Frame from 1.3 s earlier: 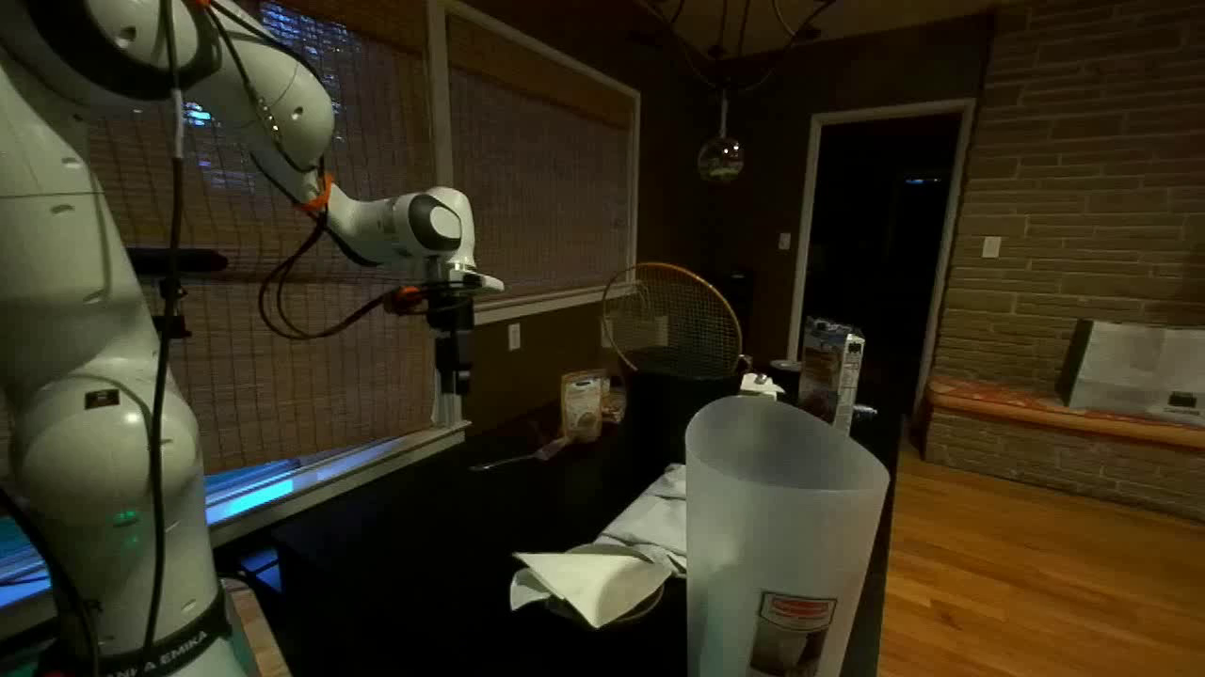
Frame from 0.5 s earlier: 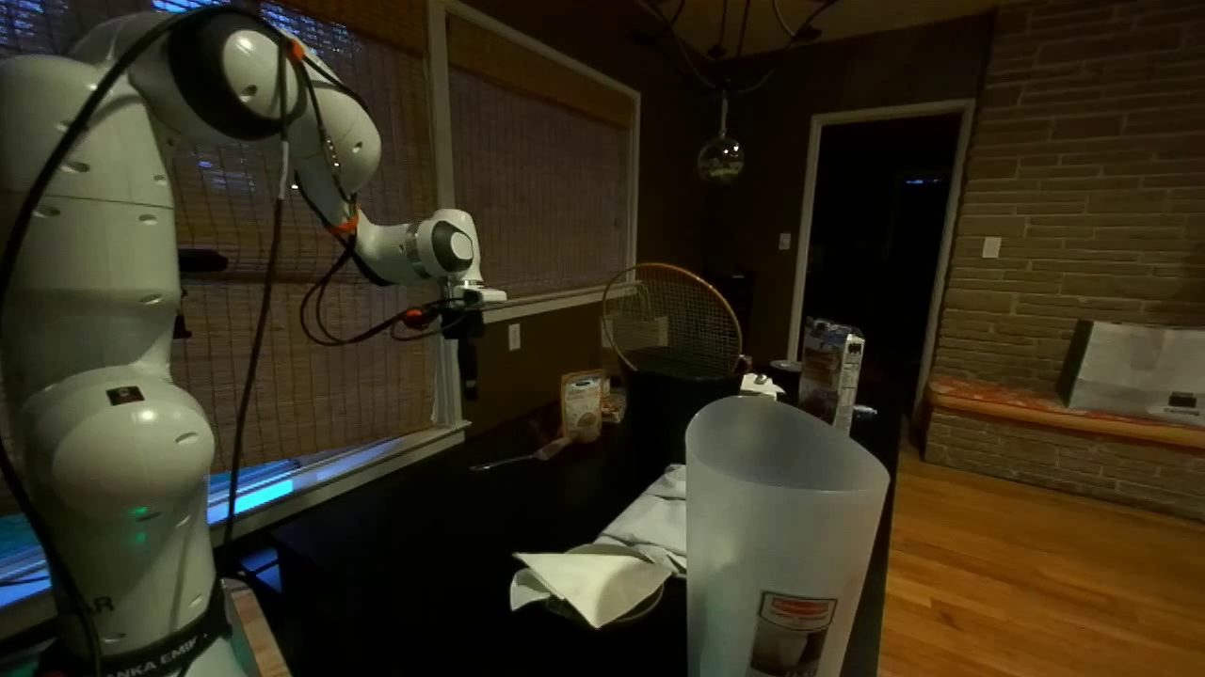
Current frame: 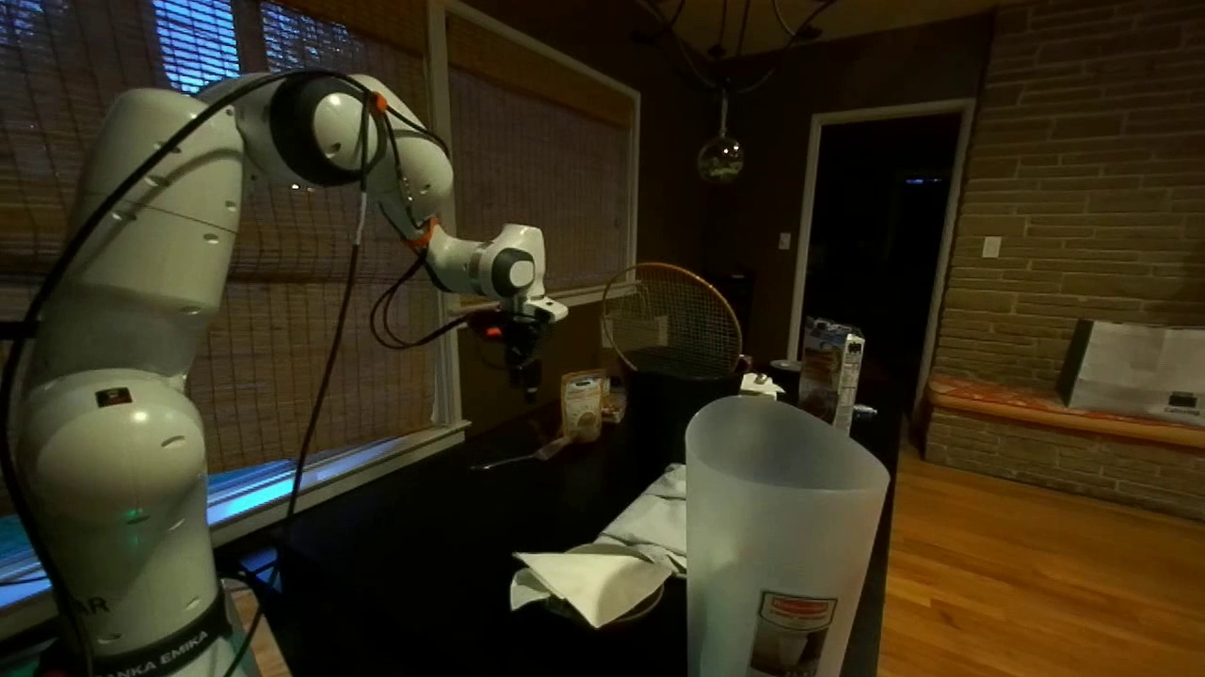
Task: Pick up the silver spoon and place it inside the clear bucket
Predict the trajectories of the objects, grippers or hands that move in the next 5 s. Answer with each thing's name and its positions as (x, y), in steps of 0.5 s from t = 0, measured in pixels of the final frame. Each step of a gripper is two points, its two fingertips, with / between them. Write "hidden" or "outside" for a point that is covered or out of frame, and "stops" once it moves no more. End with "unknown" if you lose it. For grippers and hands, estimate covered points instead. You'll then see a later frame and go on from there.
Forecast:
silver serving spoon: (529, 453) (529, 453) (529, 453) (529, 453) (529, 453) (529, 453) (529, 453) (529, 453) (529, 451) (529, 450) (523, 422)
gripper: (532, 402)/(519, 388) (543, 410)/(524, 391) (527, 415)/(522, 397) (515, 441)/(517, 429) (520, 453)/(519, 442) (518, 450)/(514, 440) (527, 451)/(524, 437) (526, 457)/(524, 446) (526, 457)/(525, 454) (525, 455)/(525, 454) (520, 421)/(520, 420)

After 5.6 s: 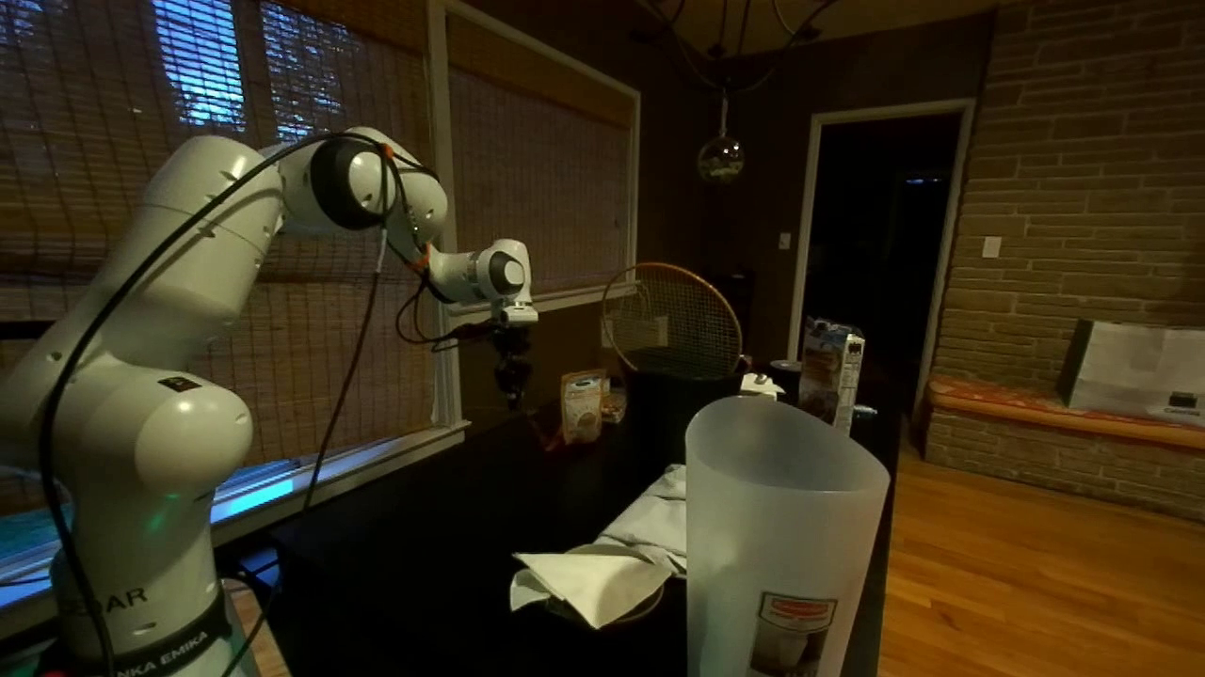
silver serving spoon: (518, 408) (506, 396) (493, 384) (497, 383) (547, 379) (642, 304) (742, 241) (780, 212) (719, 220) (730, 257) (791, 304)
gripper: (518, 409)/(520, 408) (499, 409)/(502, 408) (488, 389)/(490, 388) (488, 389)/(490, 388) (541, 386)/(543, 385) (637, 308)/(639, 307) (737, 256)/(738, 257) (776, 224)/(779, 227) (702, 247)/(708, 249) (721, 269)/(726, 271) (798, 317)/(802, 318)

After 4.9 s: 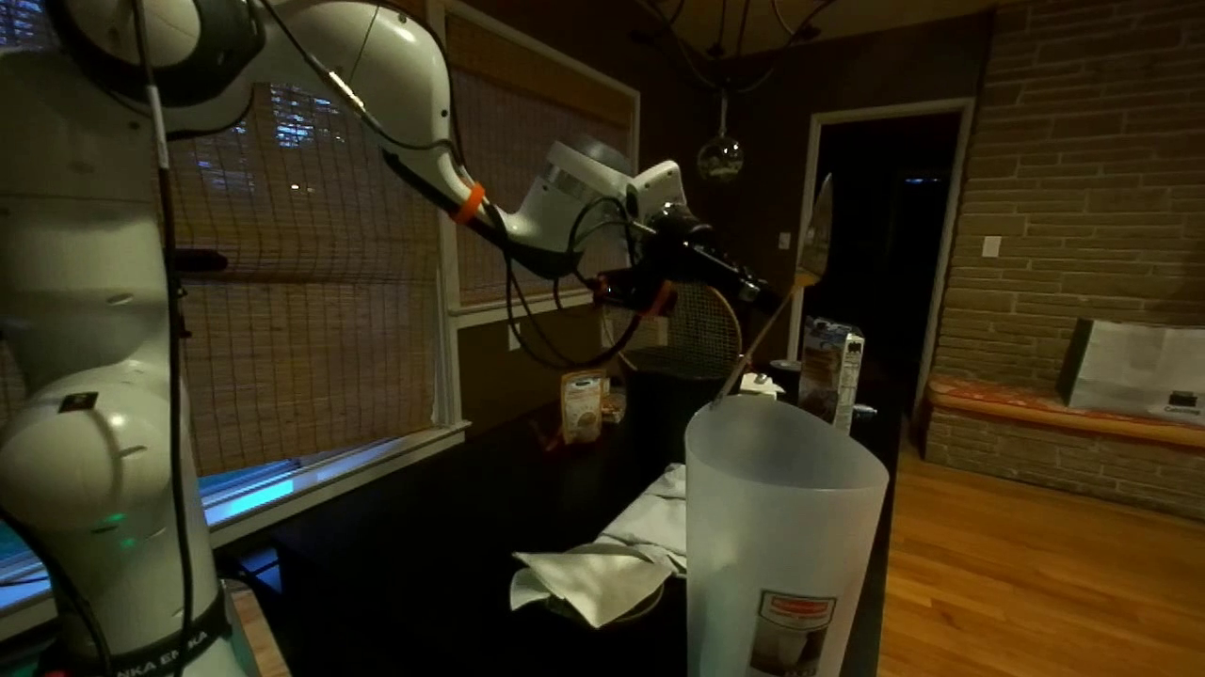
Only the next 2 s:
silver serving spoon: (787, 286) (803, 353) (813, 393) hidden hidden
gripper: (782, 306)/(786, 307) (807, 371)/(811, 371) (792, 433)/(796, 434) (777, 441)/(790, 446) (771, 350)/(803, 361)

